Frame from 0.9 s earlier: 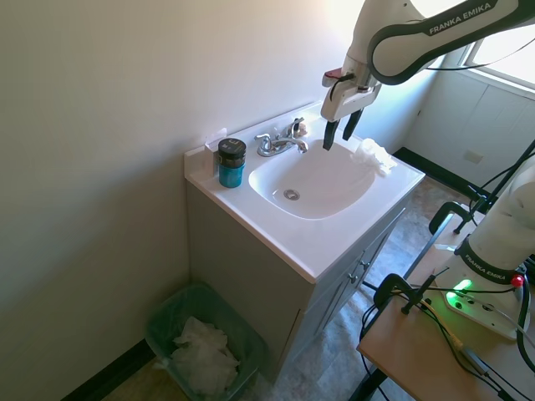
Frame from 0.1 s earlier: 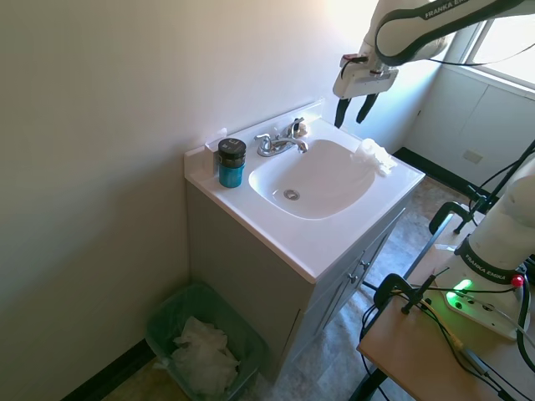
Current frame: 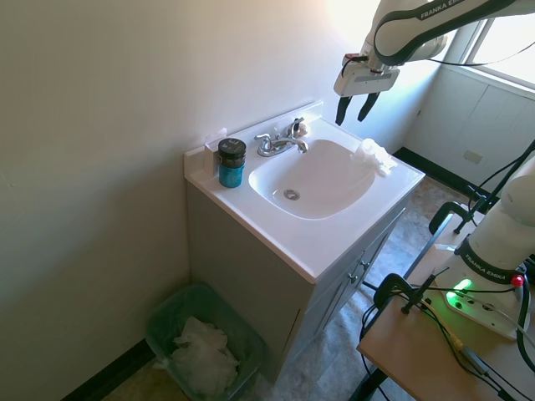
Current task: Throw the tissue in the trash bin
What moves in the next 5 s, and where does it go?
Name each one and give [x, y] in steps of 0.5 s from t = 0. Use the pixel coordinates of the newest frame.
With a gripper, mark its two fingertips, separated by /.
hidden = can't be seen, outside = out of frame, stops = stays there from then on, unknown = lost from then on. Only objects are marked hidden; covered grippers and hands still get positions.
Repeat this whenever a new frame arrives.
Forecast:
crumpled white tissue: [374, 156] [374, 156] [374, 156] [374, 157] [375, 157] [375, 157] [373, 156] [361, 149] [321, 137] [284, 131] [214, 183]
gripper: [360, 119]/[340, 123] [368, 127]/[347, 129] [378, 139]/[358, 140] [382, 148]/[363, 150] [382, 152]/[363, 153] [379, 153]/[366, 154] [373, 152]/[368, 152] [365, 140]/[365, 140] [332, 113]/[332, 113] [274, 123]/[274, 123] [217, 170]/[217, 170]

